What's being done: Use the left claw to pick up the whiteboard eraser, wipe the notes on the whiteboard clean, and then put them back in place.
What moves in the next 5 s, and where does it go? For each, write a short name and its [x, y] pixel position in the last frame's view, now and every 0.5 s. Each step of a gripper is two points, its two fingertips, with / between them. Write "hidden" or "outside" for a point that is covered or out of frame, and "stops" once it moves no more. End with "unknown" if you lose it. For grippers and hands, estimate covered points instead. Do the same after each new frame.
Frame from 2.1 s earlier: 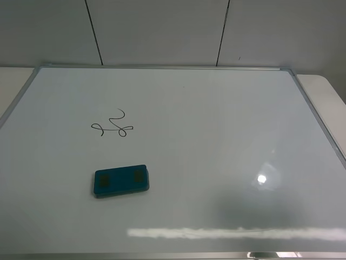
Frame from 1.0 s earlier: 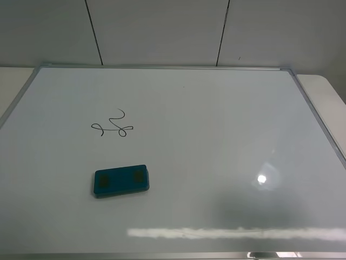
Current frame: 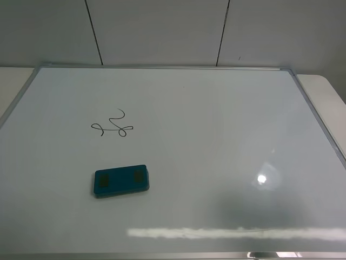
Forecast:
blue whiteboard eraser: [122, 181] [122, 181] [122, 181] [122, 181] [122, 181] [122, 181] [121, 182] [119, 185] [111, 180] [93, 138] [84, 117]
black robot gripper: outside outside [49, 214]/[52, 155] [90, 198]/[94, 150] [106, 205]/[108, 156] [115, 209]/[115, 160] [116, 210]/[116, 164] [116, 209]/[115, 175] [111, 203]/[108, 169] [99, 156]/[88, 129] [92, 126]/[79, 109]

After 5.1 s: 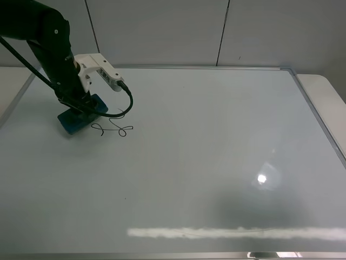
blue whiteboard eraser: [83, 114] [102, 119] [122, 131] [134, 127] [111, 113] [87, 109] [77, 120] [62, 139] [57, 148] [58, 144] [58, 144]
black robot gripper: [91, 120]/[78, 106] [108, 123]/[97, 110] [128, 134]/[117, 122] [139, 130]/[129, 118] [118, 114]/[106, 104] [95, 108]/[81, 101] [87, 119]/[71, 111] [76, 138]/[57, 130] [74, 146]/[56, 136] [80, 141]/[63, 128] [78, 128]/[64, 114]

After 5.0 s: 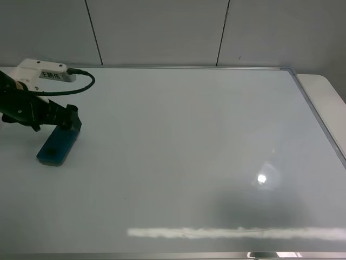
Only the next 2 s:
black robot gripper: [78, 128]/[64, 114] [56, 87]/[43, 66] outside outside outside

